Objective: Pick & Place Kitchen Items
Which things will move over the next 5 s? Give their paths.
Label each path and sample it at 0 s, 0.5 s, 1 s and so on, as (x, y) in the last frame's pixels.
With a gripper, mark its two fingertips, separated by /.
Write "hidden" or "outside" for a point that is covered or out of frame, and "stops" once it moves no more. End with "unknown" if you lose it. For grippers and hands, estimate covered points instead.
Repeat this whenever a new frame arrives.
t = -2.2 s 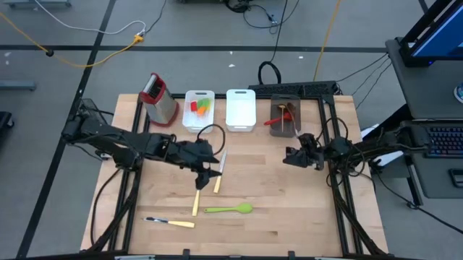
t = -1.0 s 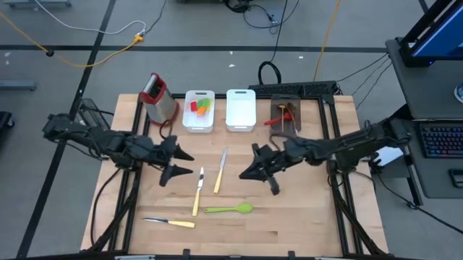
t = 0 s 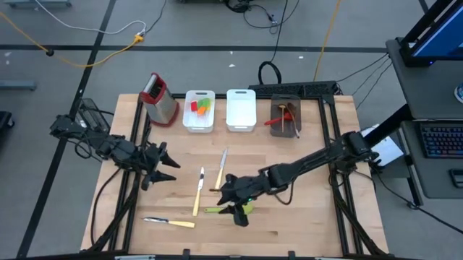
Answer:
green spoon: (230, 209) (230, 209) (230, 209) (231, 209) (231, 209) (232, 209) (234, 209) (235, 210) (237, 210) stops
robot's left gripper: (181, 168)/(176, 179) (178, 175)/(172, 186) stops
robot's right gripper: (219, 213)/(218, 206) (221, 215)/(220, 207) (222, 218)/(222, 210) (231, 217)/(231, 210) (233, 217)/(233, 210) (234, 215)/(233, 207) (237, 212)/(237, 206) (241, 206)/(241, 205) (253, 208)/(253, 208) (246, 206)/(246, 206) (222, 211)/(222, 203)

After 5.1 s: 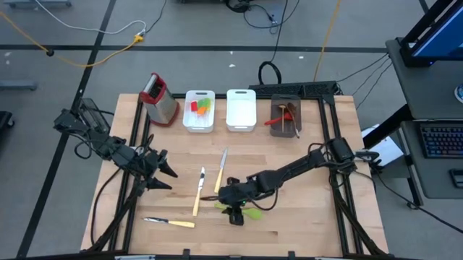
green spoon: (240, 211) (240, 210) (239, 210) (241, 207) (247, 202) (249, 195) (243, 184) (230, 170) (216, 156) (218, 138) (220, 131)
robot's left gripper: (177, 178)/(171, 189) (177, 178)/(171, 189) (178, 178)/(172, 188) (178, 177)/(172, 188) (178, 177)/(172, 188) (179, 177)/(173, 187) (182, 180)/(177, 190) (189, 184)/(184, 195) (196, 180)/(191, 190) (198, 169)/(193, 176) (198, 147)/(191, 144)
robot's right gripper: (222, 212)/(222, 203) (223, 211)/(223, 203) (237, 210)/(236, 204) (239, 206)/(239, 204) (236, 202)/(237, 199) (233, 195)/(233, 192) (225, 184)/(226, 182) (213, 164)/(214, 162) (204, 147)/(205, 145) (209, 128)/(210, 125) (209, 127)/(210, 124)

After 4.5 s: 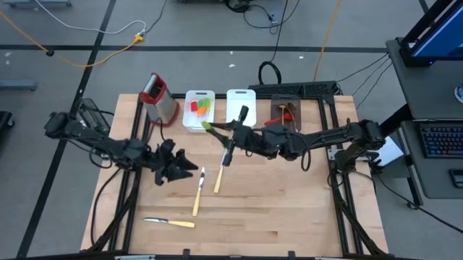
green spoon: (218, 138) (220, 131) (218, 132) (216, 133) (216, 132) (216, 134) (217, 135) (219, 134) (220, 131) (220, 125) (218, 121)
robot's left gripper: (198, 169)/(193, 176) (198, 147)/(191, 144) (205, 140)/(200, 131) (219, 129)/(212, 119) (222, 135)/(217, 124) (224, 138)/(219, 127) (225, 138)/(222, 130) (224, 135)/(224, 135) (226, 134)/(226, 133) (225, 125)/(225, 125) (223, 126)/(223, 126)
robot's right gripper: (209, 128)/(210, 125) (209, 127)/(210, 124) (208, 131)/(209, 128) (207, 135)/(208, 131) (207, 136)/(207, 133) (207, 138)/(207, 134) (207, 139)/(207, 135) (207, 142)/(207, 140) (212, 144)/(212, 141) (227, 152)/(229, 143) (222, 150)/(225, 139)

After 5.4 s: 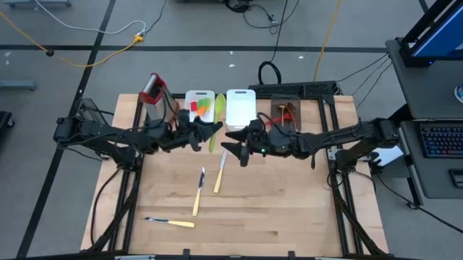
green spoon: (216, 122) (225, 121) (234, 123) (234, 123) (235, 122) (235, 121) (253, 113) (275, 110) (285, 111) stops
robot's left gripper: (222, 124)/(222, 124) (231, 122)/(231, 122) (240, 126)/(241, 127) (240, 126)/(241, 127) (241, 131)/(242, 134) (229, 126)/(233, 138) (211, 119)/(216, 133) (202, 122)/(207, 136) stops
robot's right gripper: (222, 142)/(226, 134) (223, 140)/(226, 132) (223, 137)/(227, 130) (225, 134)/(226, 133) (225, 135)/(226, 134) (228, 133)/(229, 132) (243, 123)/(244, 124) (271, 116)/(271, 118) (280, 112)/(280, 114) stops

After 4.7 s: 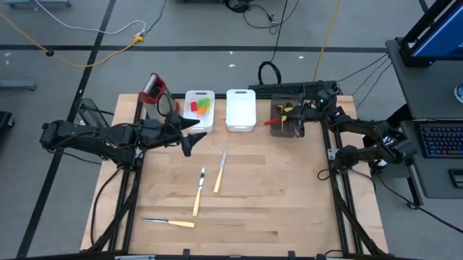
robot's left gripper: (201, 121)/(207, 133) (201, 121)/(207, 133) (201, 121)/(207, 133) (200, 123)/(206, 135) (202, 127)/(207, 139) (204, 134)/(207, 144) (196, 163)/(202, 168) (192, 188)/(202, 192) (191, 197)/(203, 199) stops
robot's right gripper: (280, 114)/(280, 117) (280, 109)/(280, 115) (282, 104)/(281, 110) (271, 125)/(271, 127) (265, 139)/(265, 139) (265, 141)/(264, 141) stops

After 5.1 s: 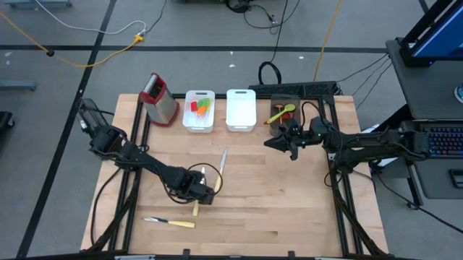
yellow-handled knife: (198, 192) (198, 191) (199, 190) (202, 181) (211, 166) (227, 138) (232, 113) (244, 105) (249, 102) stops
robot's left gripper: (190, 200)/(201, 203) (192, 201)/(194, 202) (194, 197)/(196, 197) (196, 190)/(198, 190) (209, 173)/(211, 173) (231, 145)/(232, 144) (233, 122)/(234, 121) (248, 112)/(249, 112) stops
robot's right gripper: (263, 144)/(263, 143) (263, 144)/(263, 144) (263, 144)/(263, 143) (263, 144)/(263, 143) (263, 143)/(263, 143) (263, 143)/(263, 143) (262, 141)/(262, 141) (260, 126)/(260, 124) (252, 122)/(253, 118) (244, 120)/(247, 116) (244, 116)/(245, 115)

